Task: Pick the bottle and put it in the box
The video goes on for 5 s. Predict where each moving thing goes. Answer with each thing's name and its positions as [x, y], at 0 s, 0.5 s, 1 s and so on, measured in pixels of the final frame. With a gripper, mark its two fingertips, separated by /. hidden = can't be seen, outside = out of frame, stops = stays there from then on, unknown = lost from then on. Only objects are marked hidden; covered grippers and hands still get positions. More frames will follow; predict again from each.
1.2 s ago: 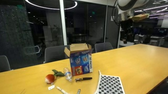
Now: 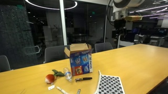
gripper: [123, 41]/[117, 44] [99, 42]/[91, 42] [79, 46]/[69, 44] [64, 53]/[52, 50] [57, 67]/[44, 65] [66, 76]/[56, 77] [72, 74]/[63, 76] [74, 73]/[66, 77] [75, 72]/[67, 75] [73, 73]/[65, 75] [69, 74]/[66, 75]

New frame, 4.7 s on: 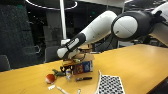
clear plastic water bottle: [68, 74] [67, 72] [66, 62] [64, 46] [69, 39] [72, 36] [76, 40] [79, 44] [81, 47] hidden hidden
gripper: [71, 74]/[66, 75] [69, 75]/[67, 75] [67, 64]/[65, 64] [63, 42]/[61, 42] [67, 29]/[65, 29] [75, 39]/[74, 39] [81, 46]/[80, 47] [85, 48]/[79, 49] [86, 47]/[78, 49] [88, 42]/[80, 43] [95, 29]/[86, 30]

